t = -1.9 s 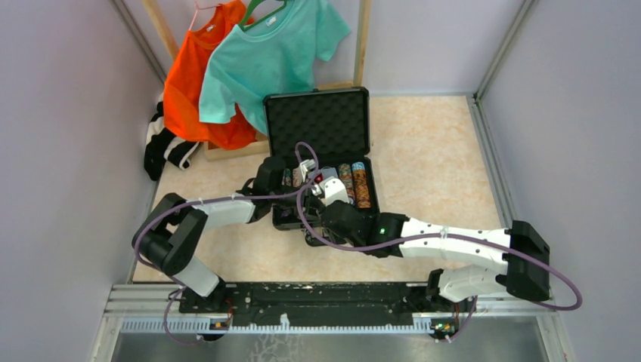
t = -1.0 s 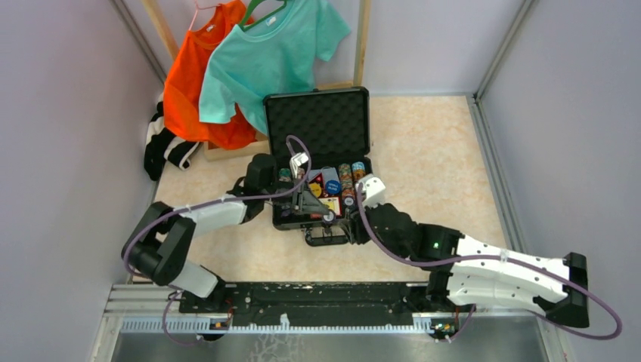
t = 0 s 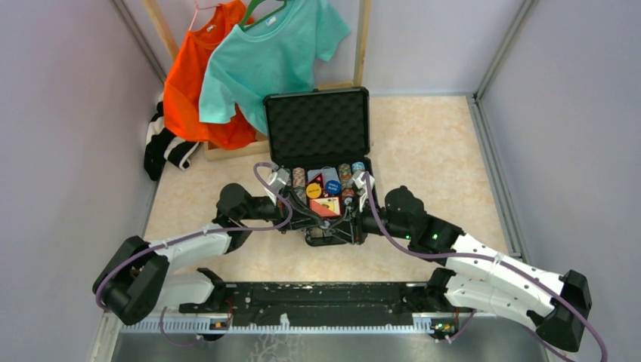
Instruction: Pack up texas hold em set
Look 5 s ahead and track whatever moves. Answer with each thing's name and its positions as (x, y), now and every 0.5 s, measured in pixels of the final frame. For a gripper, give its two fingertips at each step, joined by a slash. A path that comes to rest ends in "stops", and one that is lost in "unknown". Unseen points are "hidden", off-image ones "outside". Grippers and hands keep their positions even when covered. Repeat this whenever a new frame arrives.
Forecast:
white and purple poker chip: (325, 225) (323, 233) (323, 236) (324, 235) (324, 233) (325, 229) (335, 218) hidden hidden (349, 203) (349, 203)
robot's left gripper: (324, 222)/(324, 222) (322, 229)/(322, 229) (322, 232)/(322, 232) (323, 231)/(323, 231) (323, 230)/(323, 230) (324, 228)/(323, 230) (318, 207)/(316, 221) stops
robot's right gripper: (327, 229)/(328, 227) (329, 223)/(331, 219) (327, 224)/(330, 218) (326, 225)/(329, 219) (323, 230)/(328, 222) (325, 228)/(325, 228) (341, 214)/(341, 214) (350, 199)/(350, 199) stops

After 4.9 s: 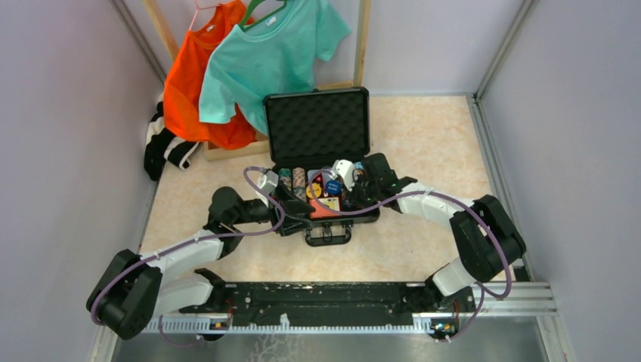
black poker case with hinged lid: (322, 161) (322, 161) (322, 161) (322, 161) (322, 161) (322, 161) (322, 161) (322, 162) (322, 168) (322, 173) (322, 185)
robot's left gripper: (315, 209)/(316, 223) (315, 209)/(316, 223) (315, 207)/(316, 220) (289, 184)/(306, 191) (271, 188)/(292, 189) (269, 189)/(290, 189) (268, 189)/(290, 189) (268, 189)/(290, 190) (267, 187)/(289, 188) (264, 188)/(284, 185) (264, 188)/(284, 184)
robot's right gripper: (350, 200)/(350, 200) (350, 195)/(352, 190) (350, 185)/(355, 179) (351, 148)/(362, 143) (364, 112)/(375, 110) (362, 112)/(369, 111) (365, 110)/(370, 109) (367, 110)/(367, 110) (369, 114)/(370, 114) (373, 133)/(373, 133) (375, 156)/(380, 155)

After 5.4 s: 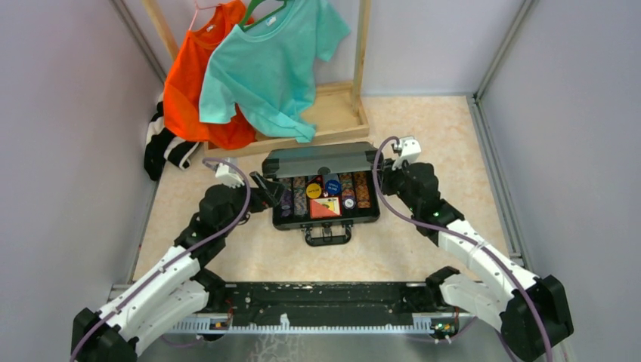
robot's left gripper: (266, 188)/(285, 183) (266, 192)/(285, 187) (264, 191)/(283, 187) (285, 180)/(304, 181) (306, 189)/(321, 189) stops
robot's right gripper: (375, 171)/(381, 170) (373, 189)/(378, 187) (366, 213)/(371, 211) (358, 198)/(359, 198) (348, 192)/(348, 192) (342, 201)/(343, 201) (376, 217)/(385, 217) (345, 237)/(347, 236) (325, 240)/(325, 240) (324, 242)/(324, 242) (329, 248)/(329, 248)

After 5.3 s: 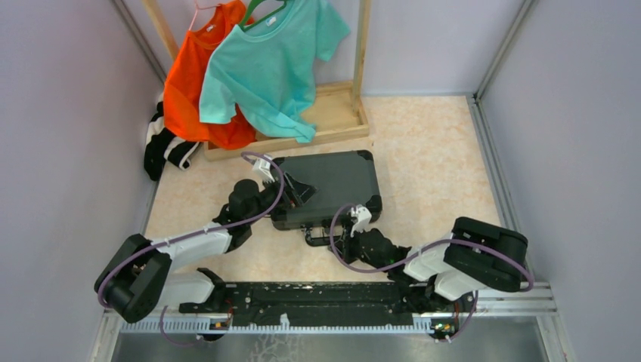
robot's left gripper: (302, 191)/(317, 188) (301, 191)/(316, 189) (301, 191)/(316, 189) (300, 192)/(315, 190) (300, 191)/(316, 190) (314, 187)/(330, 189) (325, 190)/(338, 193) stops
robot's right gripper: (329, 245)/(329, 245) (330, 243)/(330, 243) (328, 235)/(328, 235) (330, 226)/(330, 226) (330, 226)/(330, 226) (330, 226)/(330, 226) (330, 226)/(330, 226) (330, 226)/(330, 226) (323, 224)/(323, 224) (314, 204)/(314, 204) (332, 239)/(333, 239)

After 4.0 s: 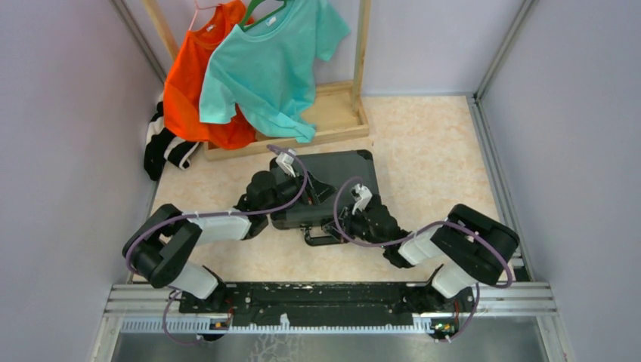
robot's left gripper: (324, 189)/(338, 192) (324, 189)/(338, 192) (325, 189)/(338, 192) (325, 189)/(339, 192) (324, 190)/(338, 194) (323, 191)/(337, 194) (321, 192)/(335, 196) (315, 196)/(330, 202) stops
robot's right gripper: (323, 224)/(323, 224) (314, 204)/(314, 204) (332, 238)/(332, 238) (334, 248)/(334, 248) (326, 240)/(326, 240) (321, 234)/(321, 234) (327, 226)/(327, 226) (325, 223)/(325, 223) (320, 217)/(320, 217) (324, 207)/(324, 207) (324, 219)/(324, 219)

